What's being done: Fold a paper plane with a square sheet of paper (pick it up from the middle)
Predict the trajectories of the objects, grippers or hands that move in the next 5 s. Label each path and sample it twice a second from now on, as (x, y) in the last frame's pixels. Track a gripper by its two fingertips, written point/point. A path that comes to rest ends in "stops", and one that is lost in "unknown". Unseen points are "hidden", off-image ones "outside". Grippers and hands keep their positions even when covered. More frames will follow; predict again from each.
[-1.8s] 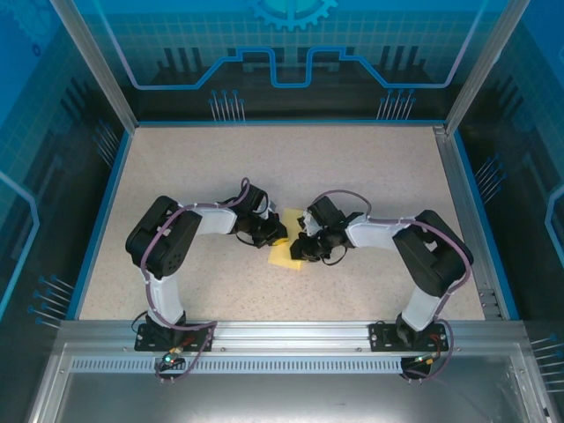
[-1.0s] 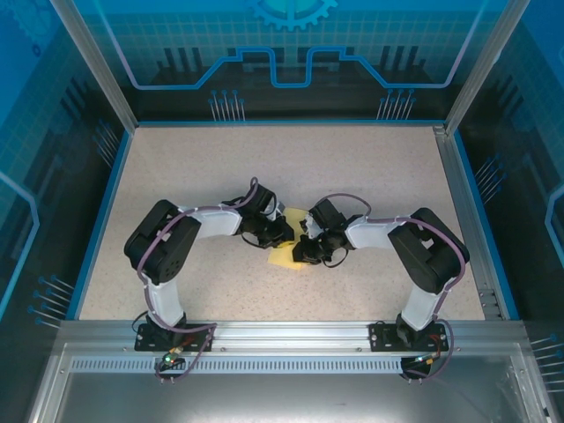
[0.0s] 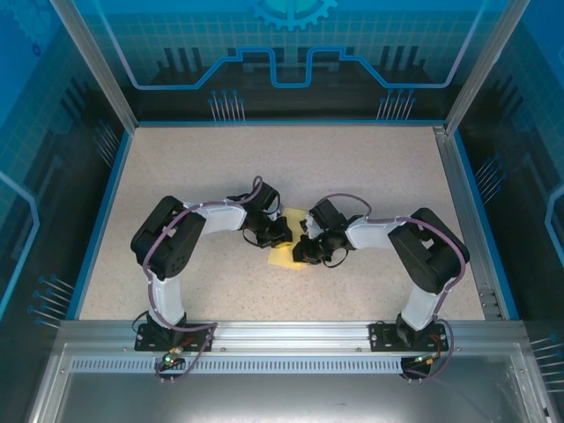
robot's left gripper: (288, 243)/(290, 243) (288, 243)/(290, 242) (284, 238)/(286, 238) (275, 230)/(278, 229) (280, 222)/(283, 221) (286, 237)/(288, 237) (281, 235)/(289, 232) (275, 231)/(278, 230) (276, 232)/(278, 231) (285, 239)/(287, 238) (286, 241)/(288, 240)
robot's right gripper: (294, 261)/(296, 261) (294, 261)/(296, 261) (294, 260)/(296, 260) (293, 259)/(296, 260) (294, 259)/(297, 259) (289, 252)/(291, 252) (294, 251)/(298, 252) (297, 247)/(300, 248) (291, 252)/(293, 253) (294, 257)/(297, 257) (294, 257)/(296, 258)

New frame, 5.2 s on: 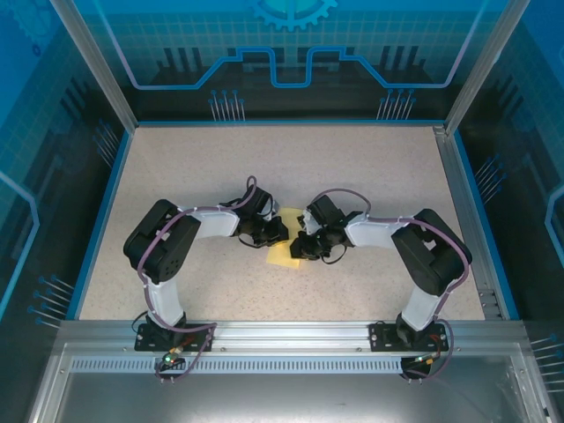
yellow sheet of paper: (287, 238) (287, 238) (288, 238) (288, 237) (288, 237) (287, 236) (300, 225) (324, 210) (311, 238) (295, 237) (294, 238)
robot's left gripper: (285, 241)/(287, 240) (285, 241)/(287, 240) (285, 241)/(288, 240) (286, 236)/(289, 235) (286, 237)/(288, 236) (286, 236)/(289, 235) (280, 222)/(285, 220) (239, 217)/(246, 214) (207, 222)/(217, 216) (220, 226)/(231, 219) (281, 222)/(286, 221)
robot's right gripper: (291, 256)/(294, 257) (292, 263)/(295, 263) (302, 268)/(306, 269) (296, 251)/(304, 254) (295, 251)/(303, 254) (294, 248)/(300, 251) (299, 245)/(300, 245) (334, 217)/(337, 216) (300, 246)/(303, 244) (280, 242)/(293, 241) (307, 235)/(318, 239)

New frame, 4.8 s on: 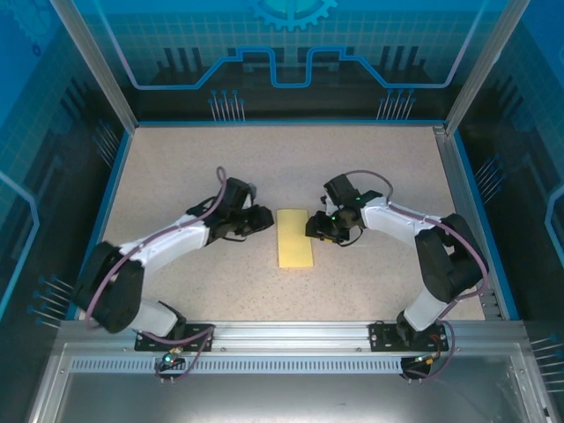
robot's left gripper: (264, 223)/(271, 220) (282, 232)/(286, 231) (282, 236)/(286, 234) (284, 235)/(297, 236) (293, 262)/(306, 276) (287, 254)/(299, 267) (296, 256)/(296, 256) (288, 255)/(288, 255) (287, 256)/(287, 256) (281, 250)/(281, 250) (278, 251)/(278, 251)
robot's right gripper: (308, 235)/(320, 238) (301, 237)/(312, 242) (300, 237)/(306, 239) (300, 235)/(302, 236) (300, 235)/(302, 236) (300, 235)/(302, 236) (302, 234)/(304, 235) (305, 222)/(309, 224) (285, 218)/(288, 219) (289, 226)/(291, 227) (288, 226)/(291, 227)

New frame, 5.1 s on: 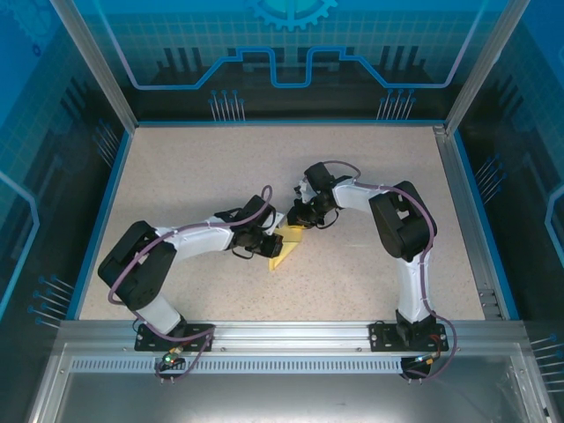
robot's right gripper: (288, 226)/(291, 227) (289, 226)/(291, 227) (288, 226)/(291, 227) (288, 226)/(291, 227) (288, 226)/(291, 227) (292, 218)/(295, 219) (283, 237)/(285, 238) (285, 244)/(288, 245) (289, 236)/(292, 238) (292, 239)/(294, 240) (296, 238)/(299, 239)

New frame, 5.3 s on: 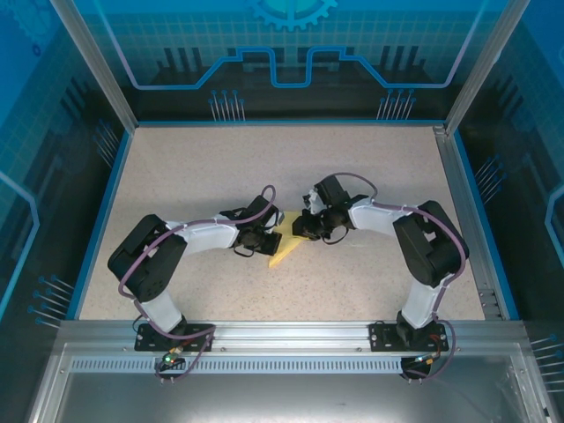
robot's left gripper: (273, 247)/(274, 247) (273, 247)/(274, 247) (269, 242)/(276, 243) (286, 250)/(288, 250) (282, 249)/(284, 248) (283, 248)/(286, 247) (282, 258)/(284, 257) (280, 260)/(282, 259) (276, 264)/(278, 264) (271, 269)/(274, 269) (266, 269)/(269, 268)
robot's right gripper: (292, 235)/(295, 236) (288, 244)/(290, 245) stops

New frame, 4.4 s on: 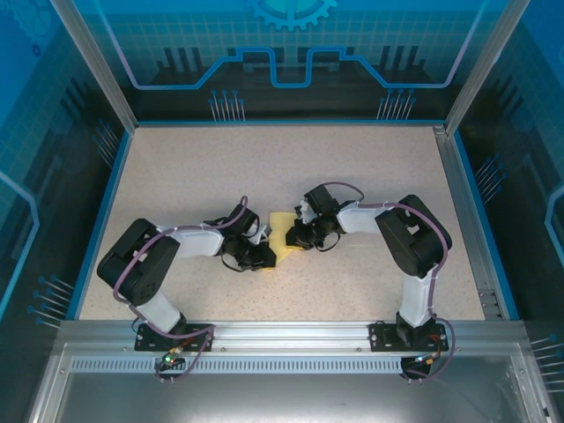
robot's left gripper: (272, 268)/(275, 268) (264, 275)/(267, 274) (276, 259)/(278, 259) (276, 261)/(276, 261) (276, 262)/(276, 262) (276, 261)/(276, 261) (273, 258)/(277, 257) (274, 250)/(279, 249) (273, 249)/(277, 248) (273, 247)/(277, 247) (270, 246)/(280, 244)
robot's right gripper: (287, 246)/(289, 246) (287, 245)/(289, 246) (287, 245)/(289, 246) (283, 244)/(285, 244) (286, 244)/(288, 245) (300, 233)/(302, 234) (299, 232)/(304, 234) (295, 237)/(301, 240) (296, 235)/(304, 238) (293, 238)/(300, 241) (291, 237)/(295, 239)

